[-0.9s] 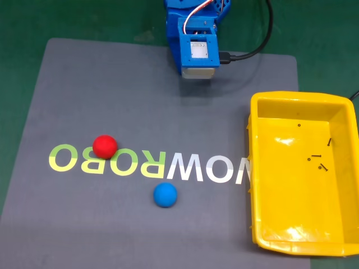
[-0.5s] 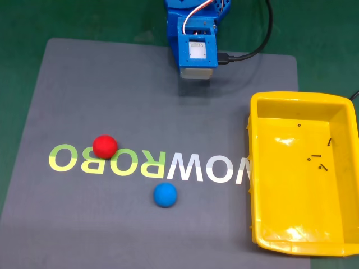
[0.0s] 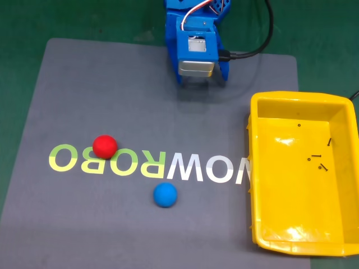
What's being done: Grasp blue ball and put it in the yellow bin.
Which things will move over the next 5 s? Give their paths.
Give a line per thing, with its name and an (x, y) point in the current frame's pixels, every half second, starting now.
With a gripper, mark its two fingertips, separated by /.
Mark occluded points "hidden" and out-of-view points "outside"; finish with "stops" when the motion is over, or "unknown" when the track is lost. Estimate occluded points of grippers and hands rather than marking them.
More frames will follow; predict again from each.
blue ball: (165, 195) (165, 195) (165, 195) hidden hidden hidden (186, 201) (294, 159) (315, 142) (314, 189) (333, 201)
blue robot gripper: (179, 83)/(226, 80) (167, 98)/(219, 96) (143, 142)/(198, 142) (138, 178)/(191, 180) (147, 198)/(191, 199) (149, 200)/(174, 200) (172, 207)/(199, 202) (282, 171)/(310, 161) (306, 145)/(336, 130) (301, 142)/(354, 112) (273, 121)/(326, 97)

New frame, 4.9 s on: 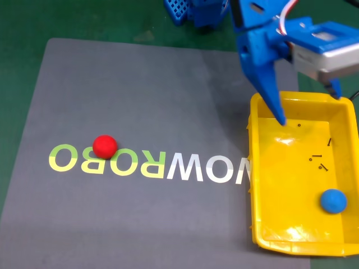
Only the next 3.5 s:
blue robot gripper: (283, 125)/(338, 98) (230, 107)/(280, 95) (177, 90)/(223, 91) (174, 93)/(182, 92) (178, 83)/(185, 82) (178, 71)/(185, 71) (171, 69)/(178, 69) (173, 69)/(179, 69)

